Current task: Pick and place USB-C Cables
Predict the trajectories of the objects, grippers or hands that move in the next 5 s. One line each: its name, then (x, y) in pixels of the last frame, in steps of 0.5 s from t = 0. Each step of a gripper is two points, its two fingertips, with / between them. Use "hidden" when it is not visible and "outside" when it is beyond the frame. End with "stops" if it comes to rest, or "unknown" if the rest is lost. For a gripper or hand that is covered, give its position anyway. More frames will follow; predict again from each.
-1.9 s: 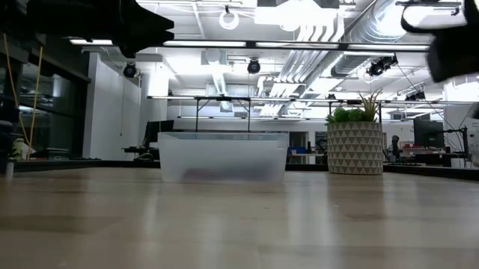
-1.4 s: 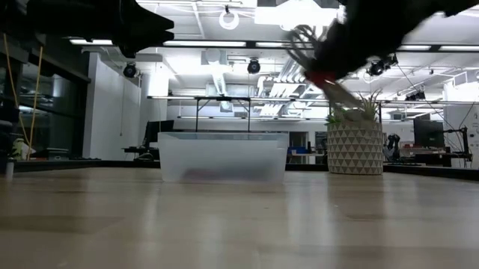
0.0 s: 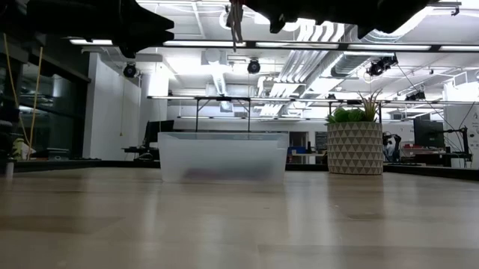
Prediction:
translucent plastic bin: (224, 157) (229, 157) (234, 158) (243, 158) (250, 158) stops
white coiled cable with red strap: (237, 9) (234, 66) (232, 122) (239, 149) (249, 156) (245, 158) stops
robot's right gripper: outside (211, 42)/(211, 43) (207, 131)/(208, 131) (220, 147)/(220, 147) (222, 154)/(223, 153) (217, 152)/(220, 151) (231, 121)/(233, 120) (254, 94)/(250, 97) outside/(308, 12) (310, 16)/(308, 27) (310, 18)/(308, 29)

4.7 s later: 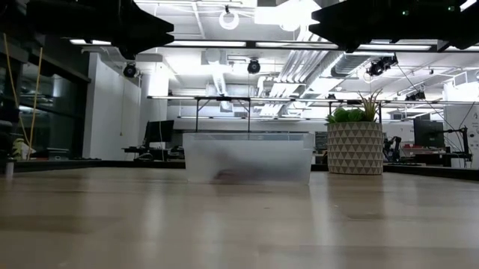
robot's left gripper: (173, 37)/(174, 29) (173, 37)/(174, 29) (173, 37)/(174, 28) (156, 39)/(141, 23) (54, 3)/outside (59, 0)/outside (33, 77)/outside outside outside outside outside
robot's right gripper: (310, 17)/(308, 28) (310, 18)/(308, 29) (310, 19)/(308, 30) (310, 19)/(308, 30) (309, 24)/(308, 35) (308, 33)/(307, 41) (308, 40)/(307, 47) (309, 42)/(307, 49) stops

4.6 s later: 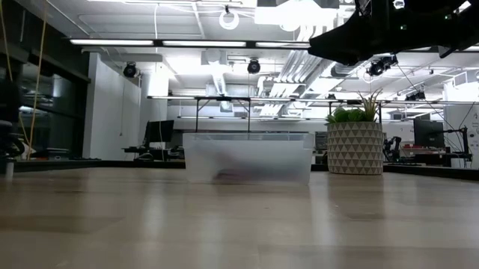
black coiled cable: hidden hidden hidden hidden hidden (16, 182) (101, 171) (138, 108) (173, 15) hidden (181, 11)
robot's left gripper: outside outside outside outside outside (19, 191)/(17, 191) (99, 193)/(99, 193) (140, 124)/(139, 123) (184, 6)/(184, 6) outside (184, 25)/(184, 24)

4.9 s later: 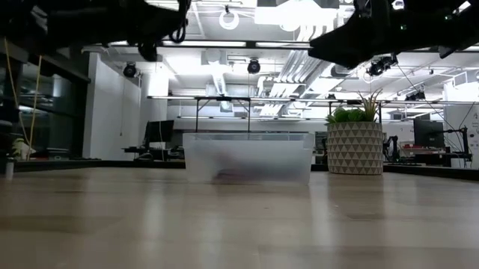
translucent plastic bin: (249, 158) (249, 158) (249, 158) (249, 158) (249, 158) (249, 158) (249, 158) (242, 158) (238, 158) stops
white coiled cable with red strap: (244, 161) (244, 161) (244, 161) (244, 161) (244, 161) (244, 161) (244, 162) (238, 164) (234, 164) stops
black coiled cable: (181, 10) (181, 14) (180, 18) (211, 55) (242, 92) (262, 118) (265, 137) (259, 154) (254, 158) stops
robot's left gripper: (186, 17)/(186, 16) (184, 29)/(184, 28) (184, 28)/(184, 28) (220, 40)/(220, 39) (264, 104)/(264, 104) (253, 122)/(253, 122) (264, 149)/(264, 149) (257, 159)/(257, 159) (254, 161)/(254, 161) stops
robot's right gripper: (309, 46)/(308, 54) (308, 30)/(307, 40) (308, 29)/(307, 40) (308, 29)/(307, 40) (308, 31)/(307, 41) (308, 32)/(307, 42) (308, 33)/(307, 43) (308, 36)/(307, 46) stops

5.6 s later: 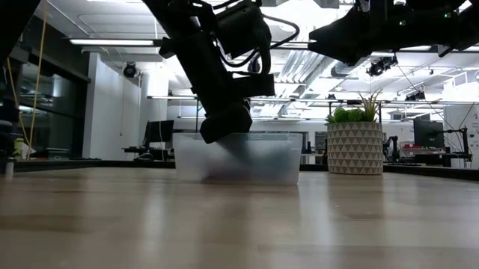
robot's left gripper: (253, 158)/(254, 163) (254, 156)/(255, 164) (253, 143)/(254, 150) (241, 100)/(244, 102) (209, 41)/(212, 37) (162, 40)/(164, 33) (142, 27)/(136, 17) (132, 22)/(124, 10) (131, 25)/(122, 12) (128, 22)/(127, 21) (128, 22)/(128, 22)

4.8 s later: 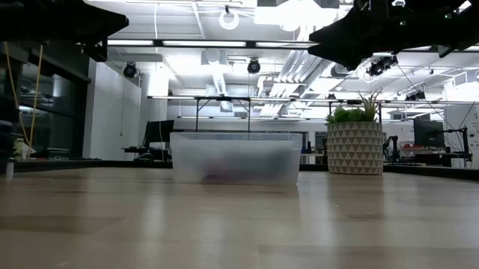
robot's left gripper: (128, 21)/(128, 21) (128, 22)/(128, 22) (128, 23)/(128, 23) (128, 23)/(128, 23) (128, 21)/(128, 21) (128, 22)/(128, 22) (129, 43)/(129, 43) (130, 63)/(130, 63) (129, 70)/(129, 70) (131, 76)/(131, 76) (131, 82)/(131, 82)
robot's right gripper: (308, 39)/(307, 51) (308, 42)/(308, 54) (310, 38)/(309, 52) (327, 37)/(326, 39) (342, 24)/(342, 24) (376, 33)/(376, 33) (370, 39)/(370, 39) (372, 56)/(372, 56) (371, 75)/(371, 75) (370, 79)/(370, 79) (371, 88)/(371, 88)

